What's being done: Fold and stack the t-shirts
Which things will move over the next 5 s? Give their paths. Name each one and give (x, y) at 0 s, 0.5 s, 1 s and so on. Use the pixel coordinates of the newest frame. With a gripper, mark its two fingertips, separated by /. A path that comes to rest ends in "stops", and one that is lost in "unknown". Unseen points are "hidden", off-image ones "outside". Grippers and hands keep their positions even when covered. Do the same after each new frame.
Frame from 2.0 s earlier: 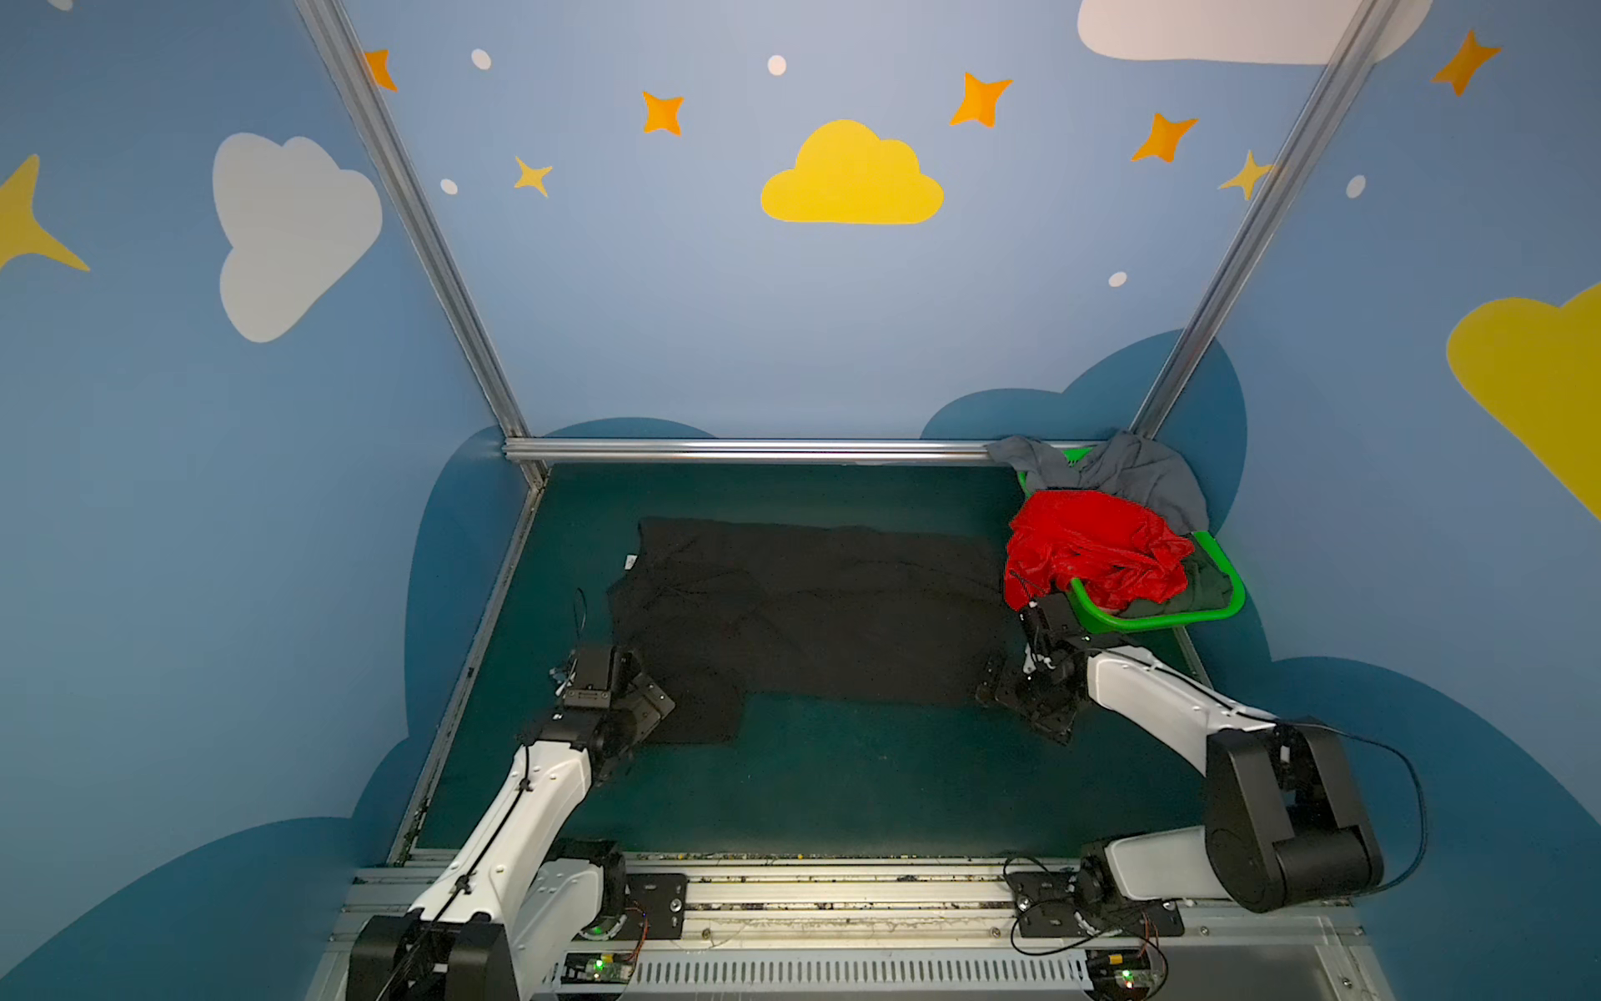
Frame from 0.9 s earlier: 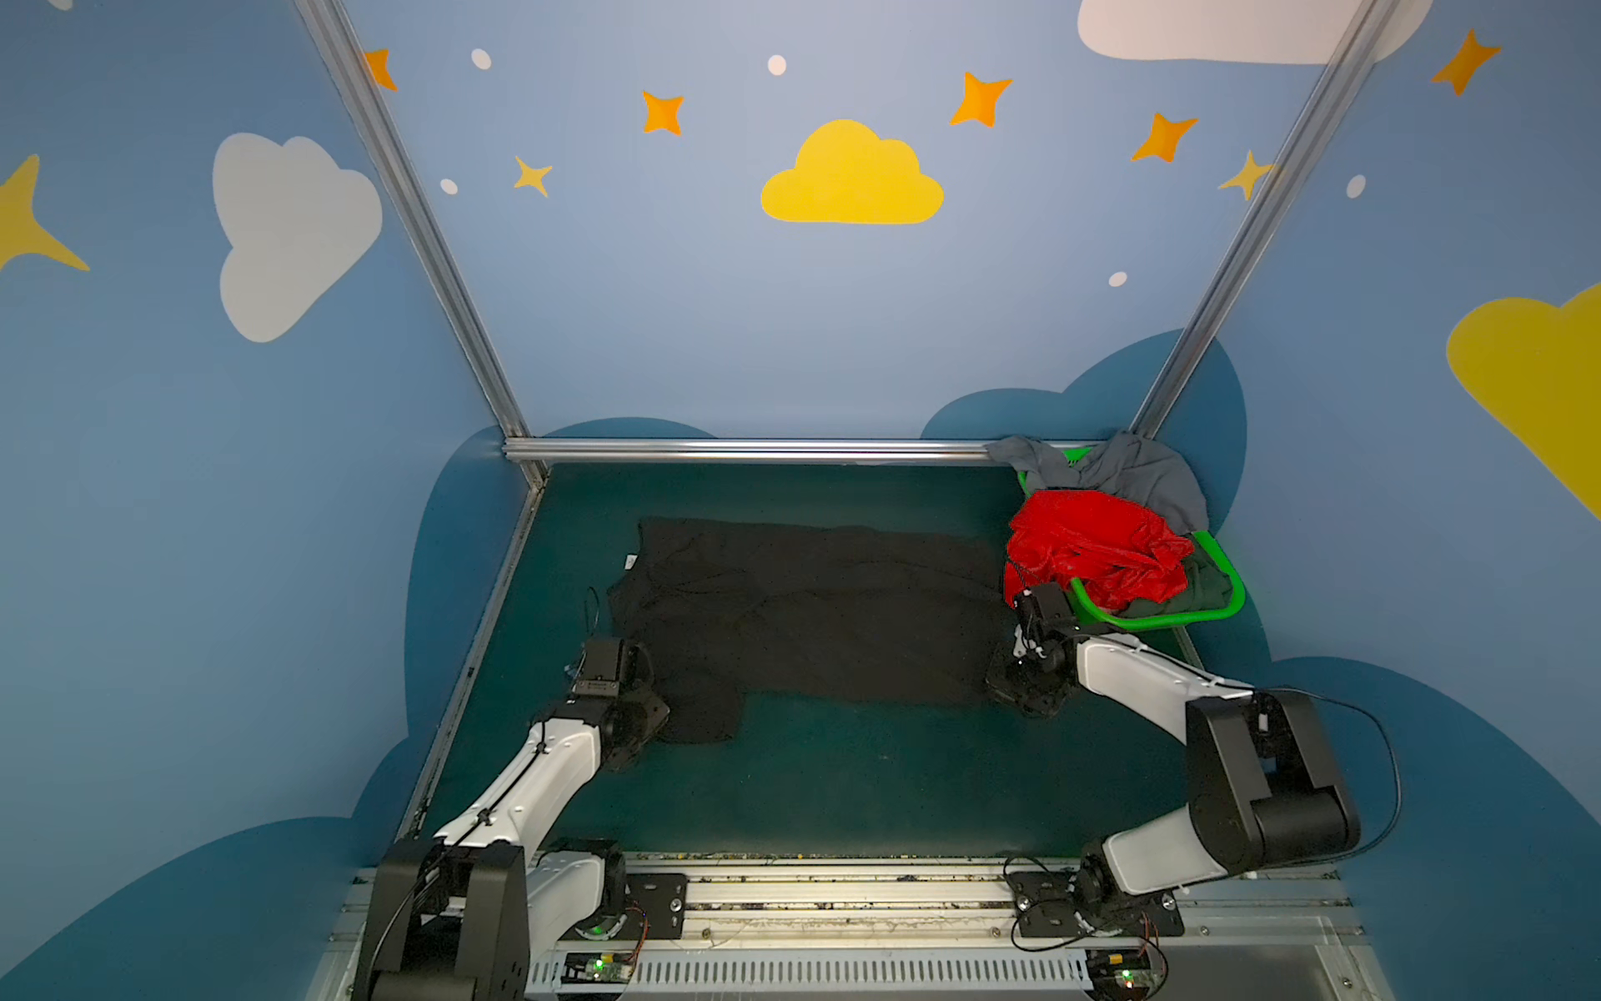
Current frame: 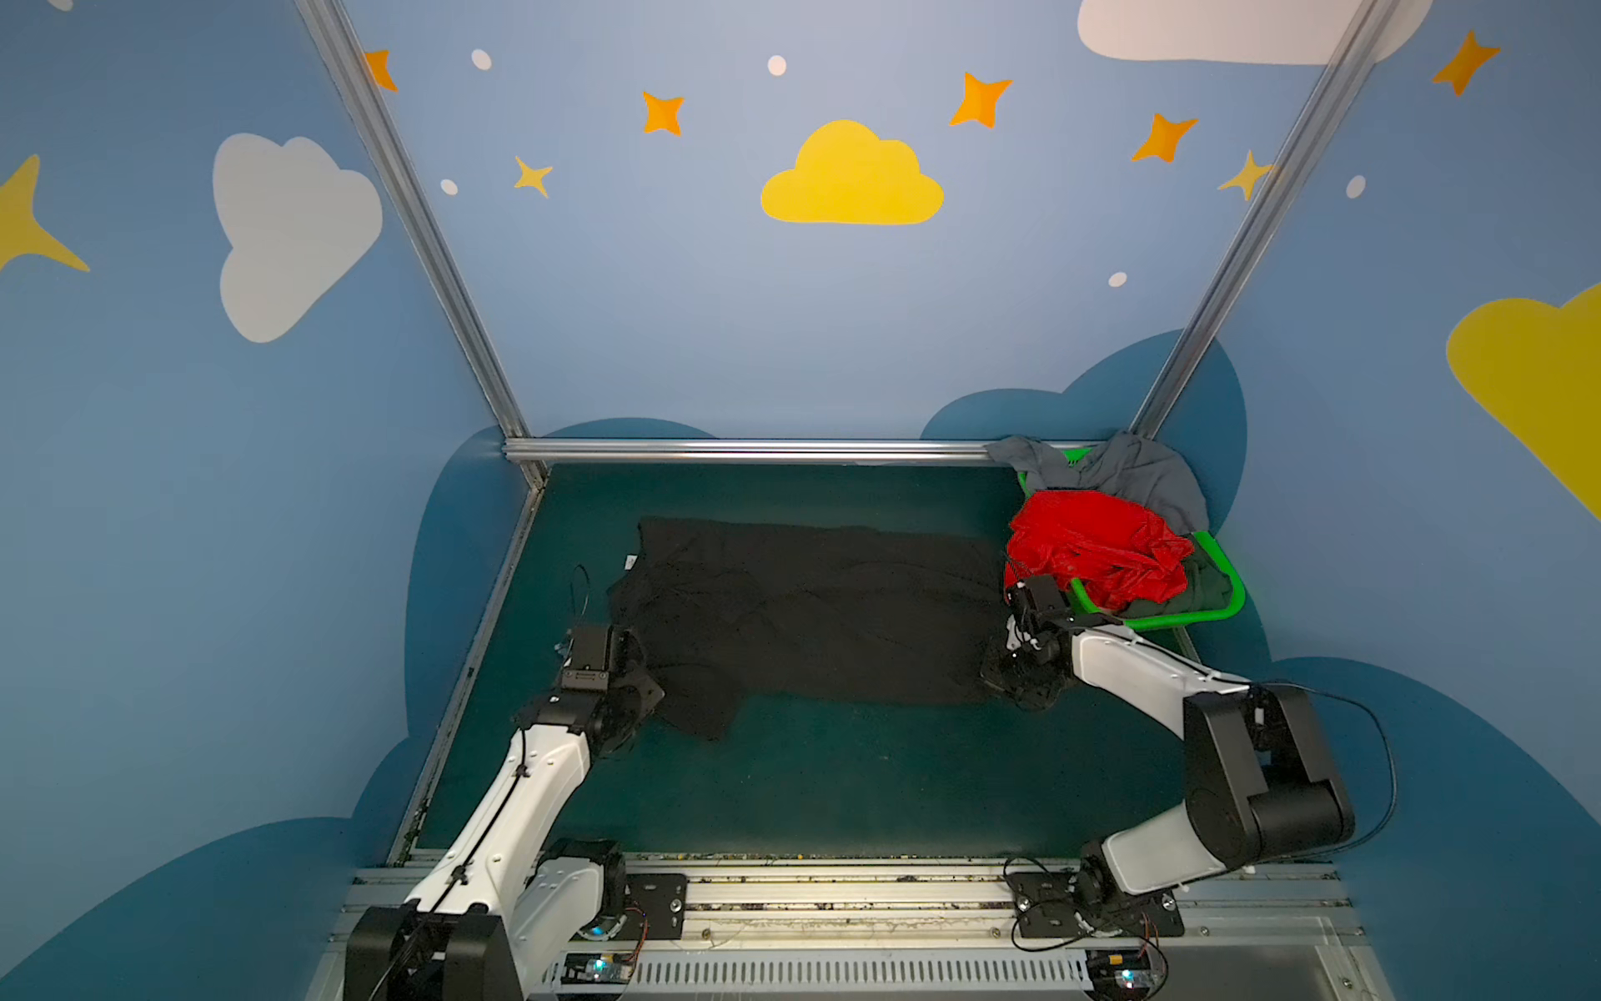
black t-shirt: (800, 618) (803, 616) (803, 608) (804, 600) (805, 591) stops
left gripper: (660, 693)/(653, 703) (660, 681)/(653, 691) (660, 643)/(653, 653) (661, 608)/(655, 617) (662, 573)/(656, 581) (663, 538)/(658, 546) (680, 511)/(660, 533) (715, 532)/(684, 557) (732, 554)/(700, 578) (743, 573)/(713, 596) (745, 538)/(720, 561)
right gripper: (983, 676)/(993, 686) (983, 666)/(993, 676) (976, 628)/(986, 638) (977, 611)/(987, 621) (979, 595)/(989, 605) (981, 578)/(991, 588) (976, 576)/(997, 594) (974, 574)/(1006, 596) (981, 583)/(1017, 606) (991, 596)/(1028, 618) (991, 596)/(1031, 621)

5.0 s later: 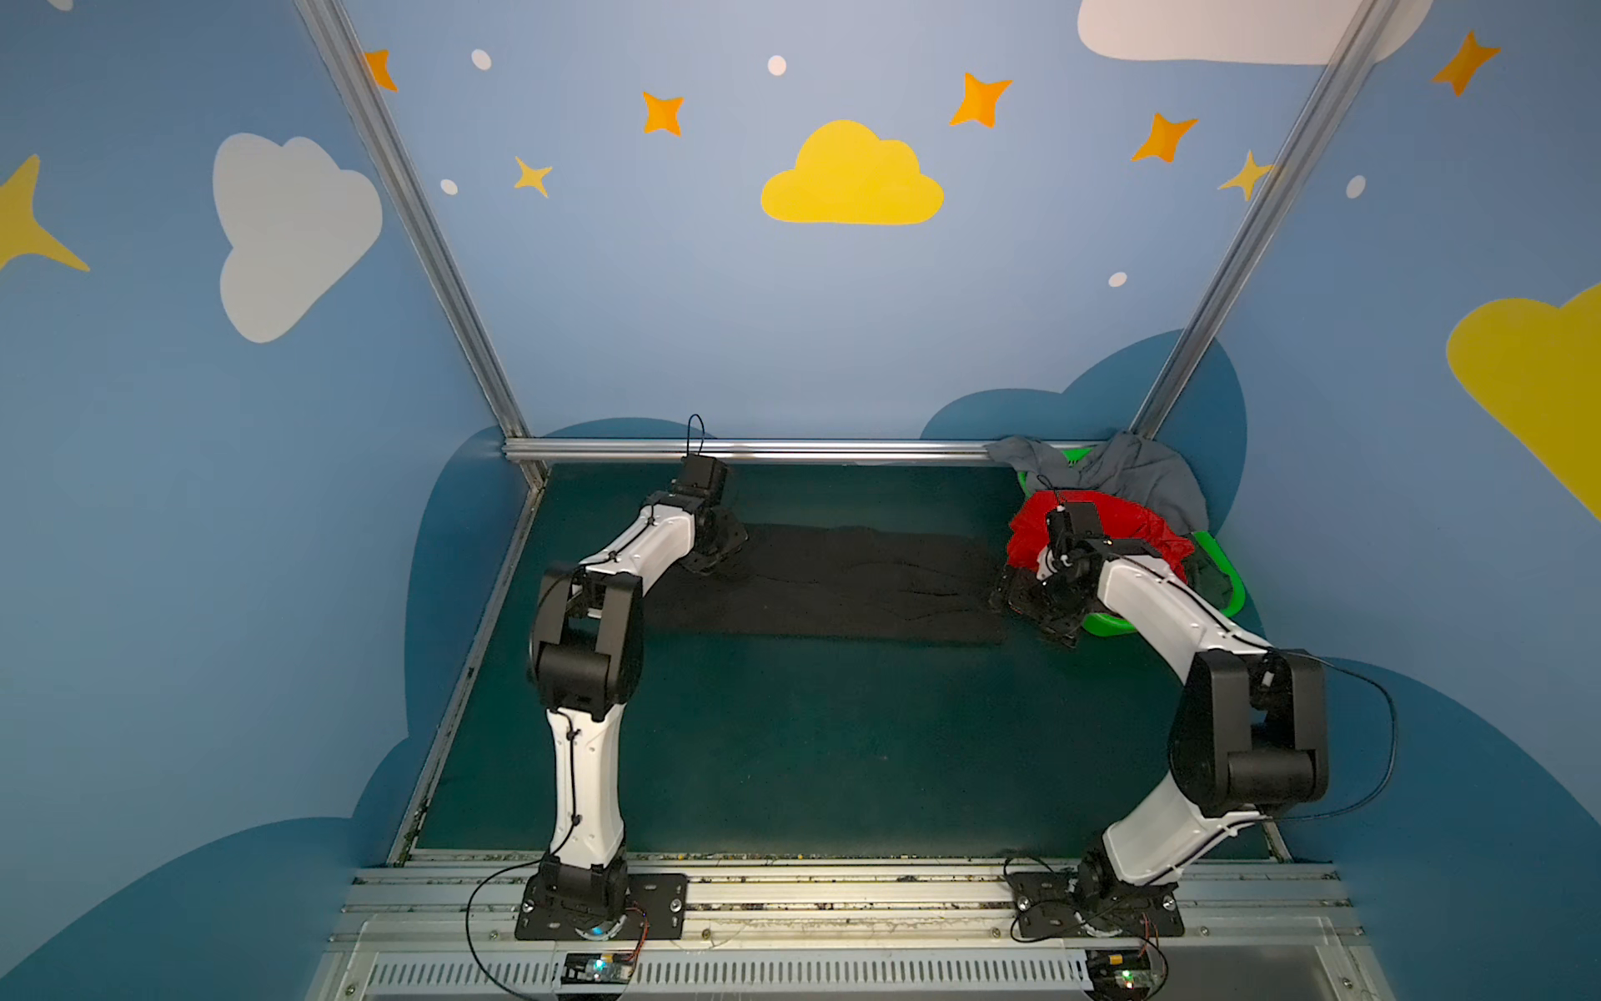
black t-shirt: (808, 581) (808, 581) (808, 581) (808, 581) (808, 581) (808, 581) (808, 582) (816, 597) (822, 613) (830, 629) (839, 642)
left gripper: (745, 538)/(720, 561) (748, 500)/(725, 521) (728, 534)/(697, 554) (722, 565)/(687, 586) (725, 566)/(691, 588) (729, 553)/(698, 576) (736, 548)/(706, 571) (744, 544)/(714, 567) (761, 537)/(731, 560) (782, 537)/(754, 558) (797, 537)/(770, 558)
right gripper: (991, 596)/(1031, 621) (993, 598)/(1033, 623) (957, 586)/(997, 603) (928, 581)/(970, 594) (918, 581)/(961, 593) (913, 581)/(955, 593) (909, 596)/(949, 606) (910, 631)/(952, 643) (909, 664)/(949, 681) (905, 696)/(945, 713) (906, 704)/(944, 724)

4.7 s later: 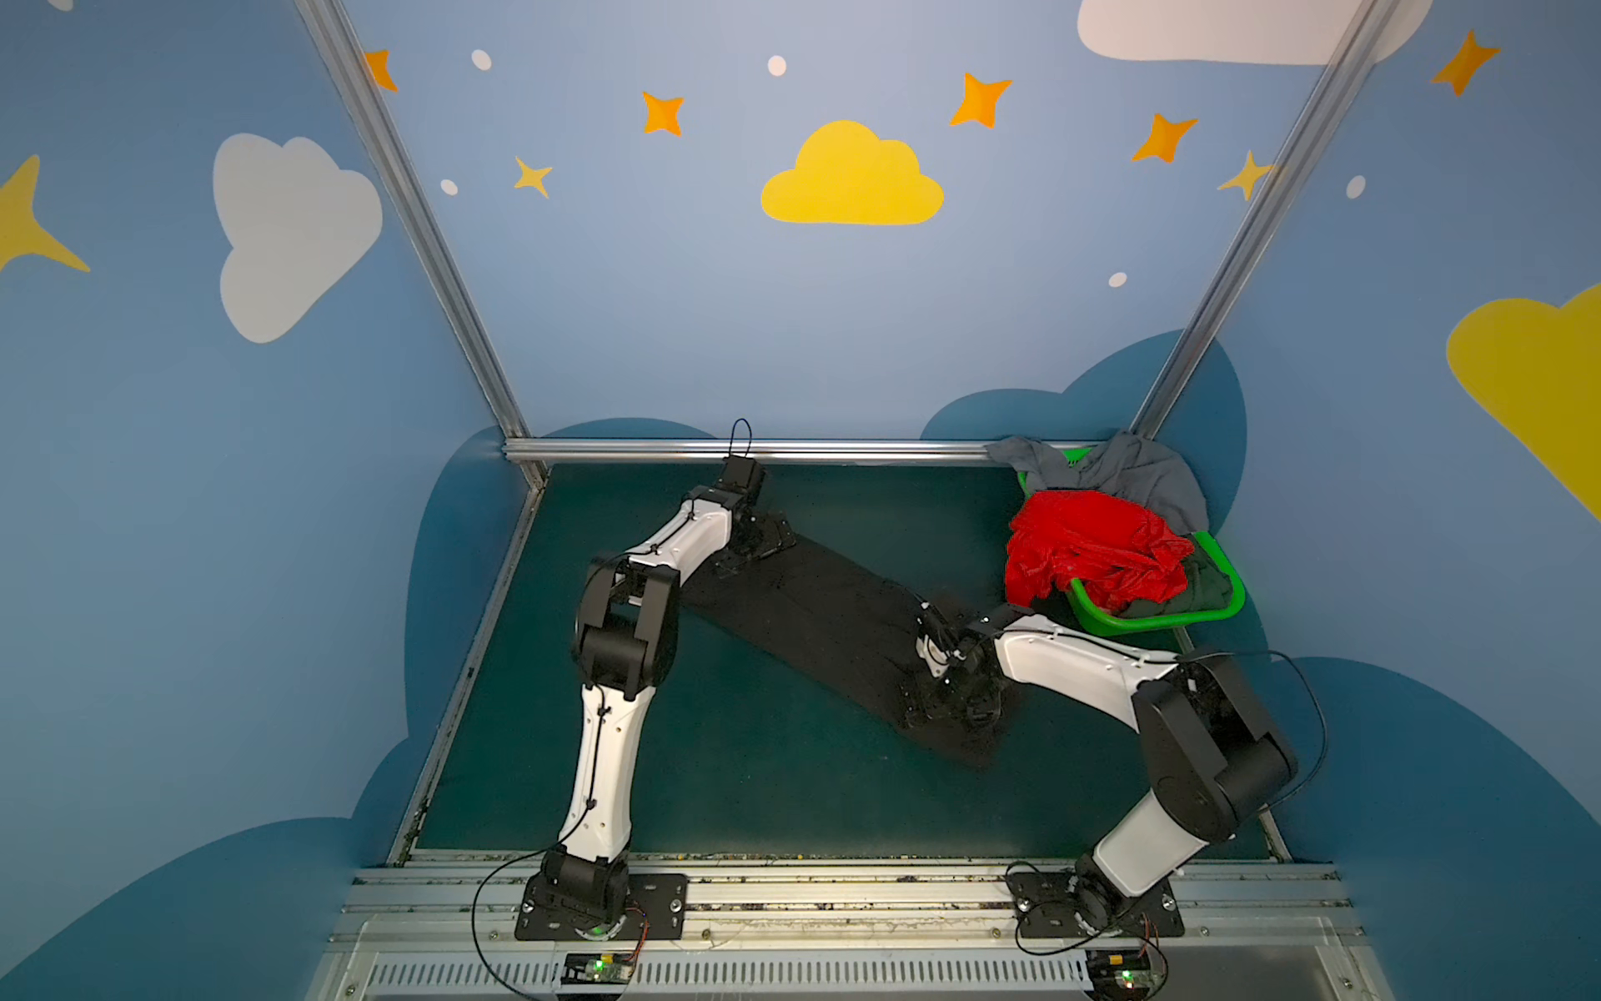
black t-shirt: (833, 636) (843, 646) (854, 656) (857, 658) (857, 659) (850, 659) (835, 656) stops
left gripper: (791, 538)/(763, 558) (802, 537)/(774, 558) (813, 536)/(786, 558) (823, 534)/(794, 557) (835, 534)/(805, 555) (837, 526)/(808, 548) (839, 514)/(811, 535) (845, 504)/(814, 525) (843, 499)/(811, 517) (834, 487)/(805, 507) (834, 478)/(807, 500)
right gripper: (903, 708)/(943, 726) (908, 701)/(944, 722) (912, 695)/(945, 719) (934, 683)/(969, 706) (930, 692)/(965, 711) (904, 709)/(939, 727) (872, 723)/(907, 741) (865, 726)/(896, 747) (895, 717)/(912, 752) (912, 731)/(925, 770) (922, 736)/(936, 773)

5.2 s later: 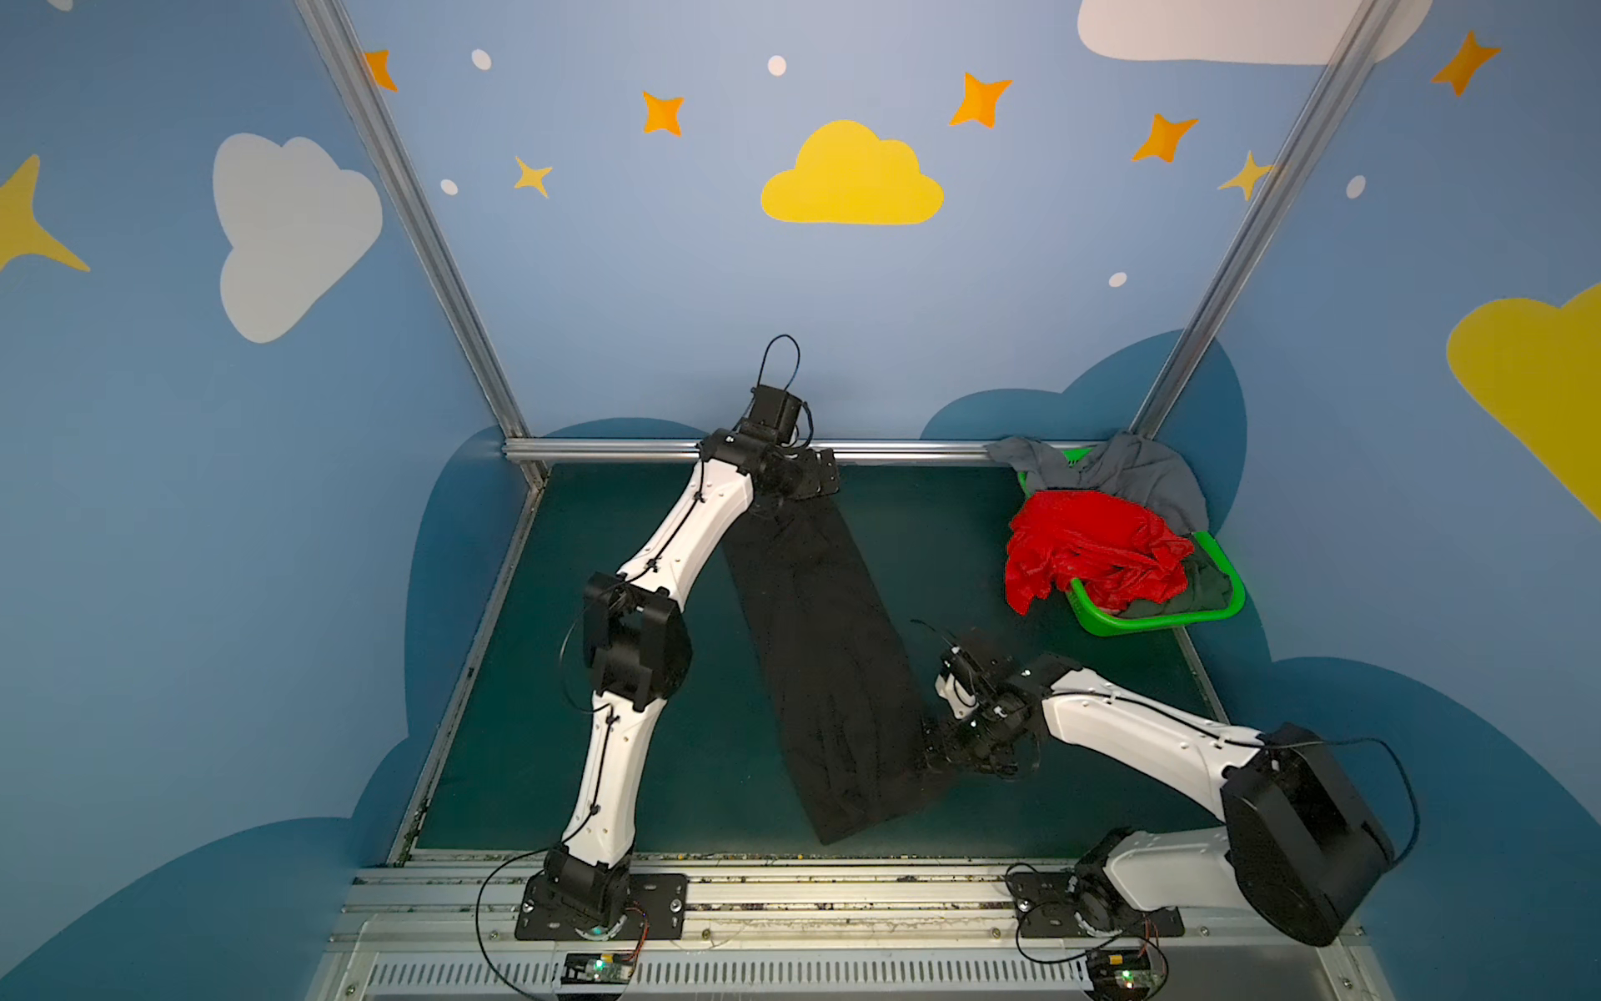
black t-shirt: (831, 656) (831, 656) (831, 656) (831, 656) (829, 656) (825, 656) (825, 656) (825, 656) (822, 652) (813, 646) (803, 637)
left gripper: (836, 475)/(810, 498) (807, 559)/(789, 583) (778, 642)/(768, 668) (762, 714)/(756, 743) (787, 733)/(780, 763) (809, 741)/(804, 771) (801, 768)/(798, 794) (808, 790)/(804, 804) (805, 782)/(800, 793) (782, 768)/(778, 778) (760, 750)/(758, 760)
right gripper: (926, 736)/(941, 771) (930, 741)/(943, 773) (934, 746)/(946, 776) (937, 751)/(947, 778) (929, 754)/(938, 778) (916, 760)/(924, 778) (919, 762)/(923, 777) (921, 763)/(923, 776) (922, 758)/(925, 771) (908, 748)/(911, 761) (886, 728)/(890, 739)

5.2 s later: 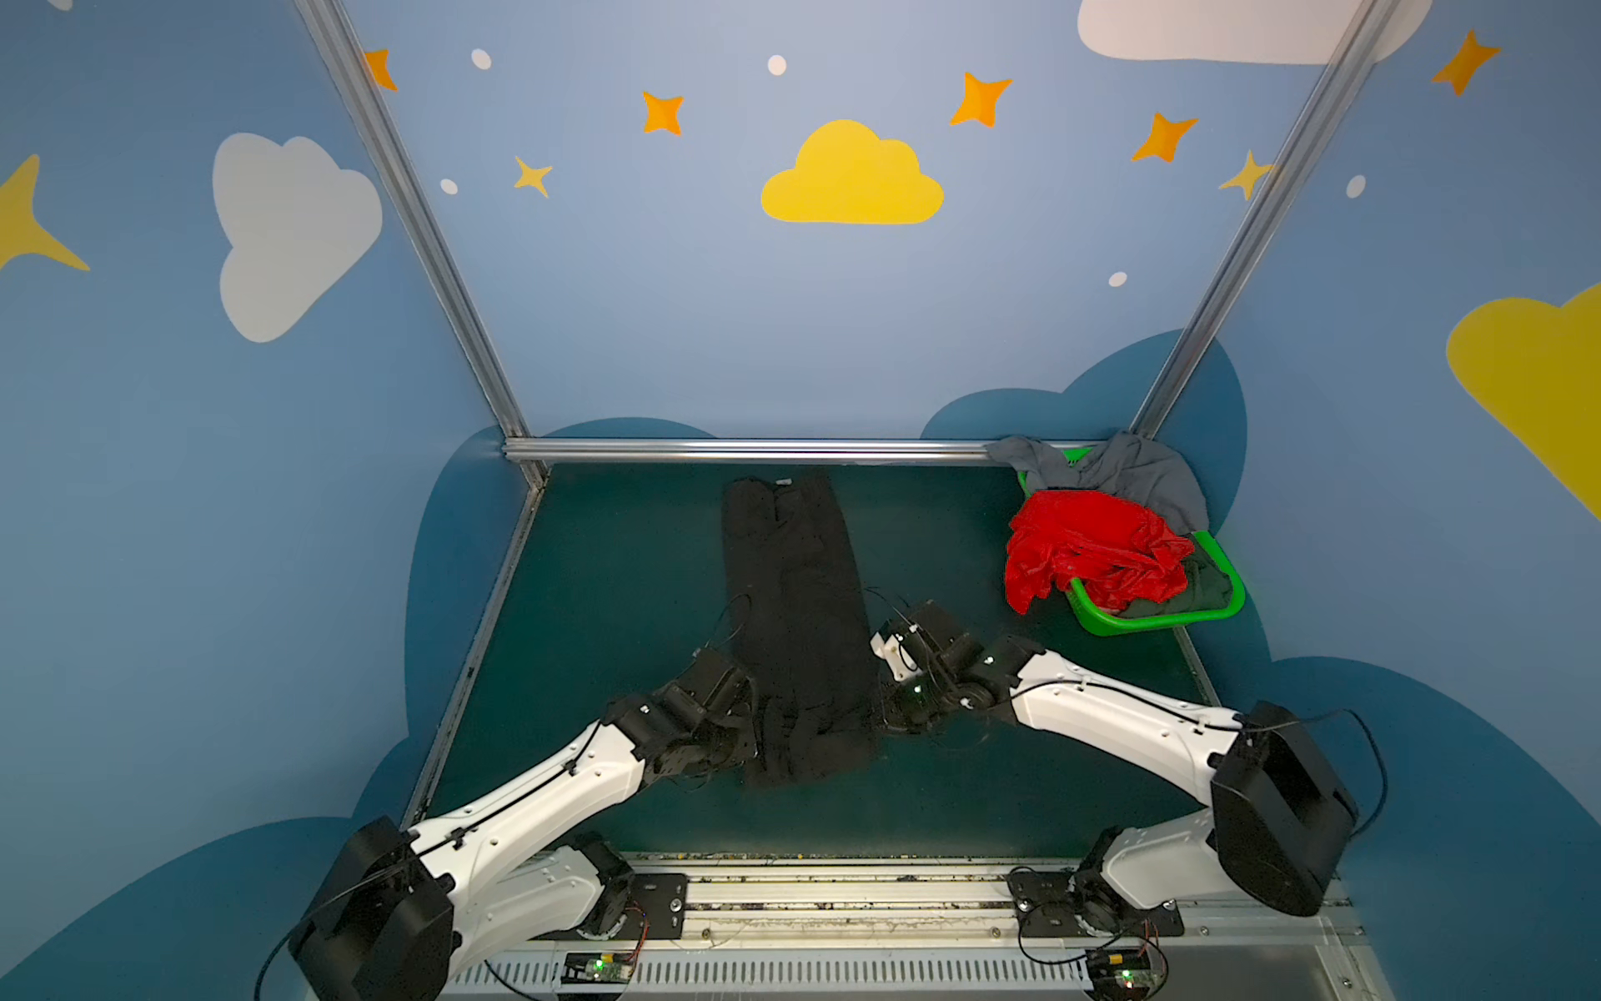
black t-shirt: (800, 633) (796, 610) (798, 594) (798, 587) stops
left gripper: (756, 743)/(753, 753) (758, 701)/(755, 711) (756, 666)/(753, 676) (756, 630)/(753, 640) (752, 597)/(749, 607) (749, 575)/(743, 588) (763, 558)/(749, 583) (802, 583)/(789, 610) (835, 596)/(822, 624) (844, 581)/(831, 609) (825, 543)/(814, 570)
right gripper: (878, 718)/(883, 728) (871, 676)/(876, 686) (877, 645)/(883, 655) (870, 614)/(875, 624) (860, 583)/(865, 592) (855, 567)/(865, 578) (857, 558)/(879, 582) (877, 597)/(909, 617) (915, 630)/(958, 648) (928, 643)/(971, 661) (927, 644)/(969, 663)

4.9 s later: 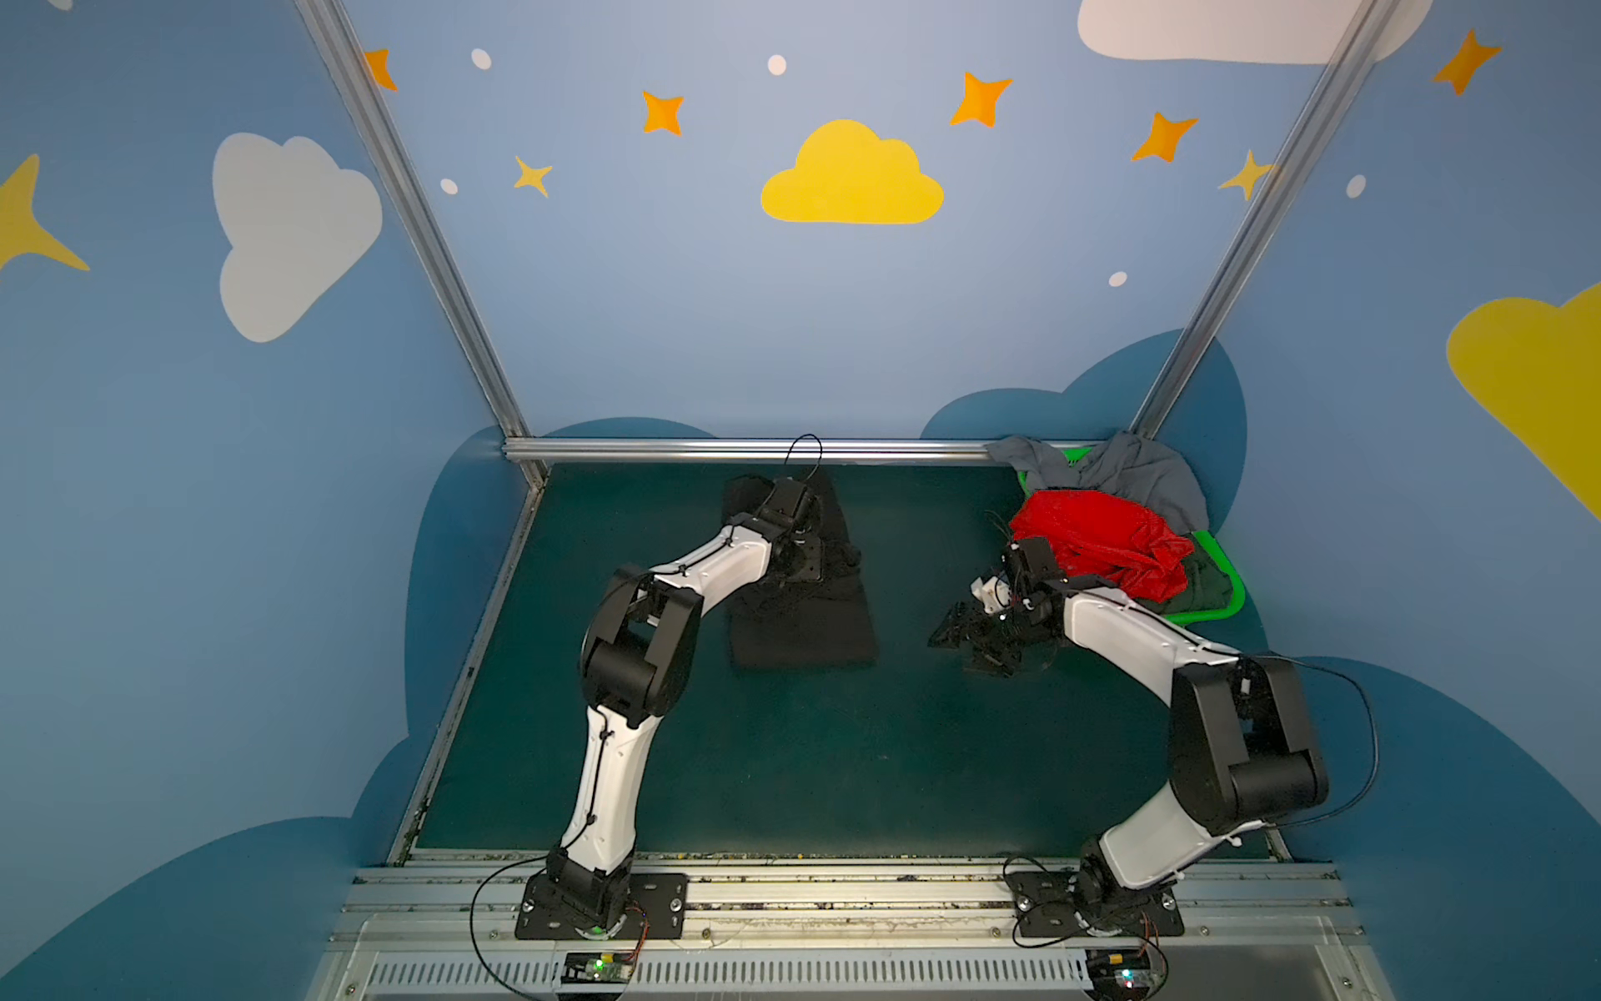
left gripper: (831, 553)/(818, 581) (812, 533)/(805, 559) (820, 576)/(814, 604) (828, 616)/(823, 646) (835, 601)/(829, 631) (843, 586)/(836, 616) (841, 572)/(833, 602) (836, 556)/(828, 586) (815, 528)/(808, 558) (792, 516)/(786, 548) (751, 608)/(752, 636)
right gripper: (928, 643)/(971, 661) (925, 647)/(968, 667) (928, 644)/(972, 665) (931, 641)/(976, 663) (931, 644)/(976, 665) (931, 646)/(976, 666) (931, 646)/(976, 666) (931, 648)/(976, 668) (929, 650)/(973, 670) (921, 647)/(964, 667) (881, 631)/(914, 649)

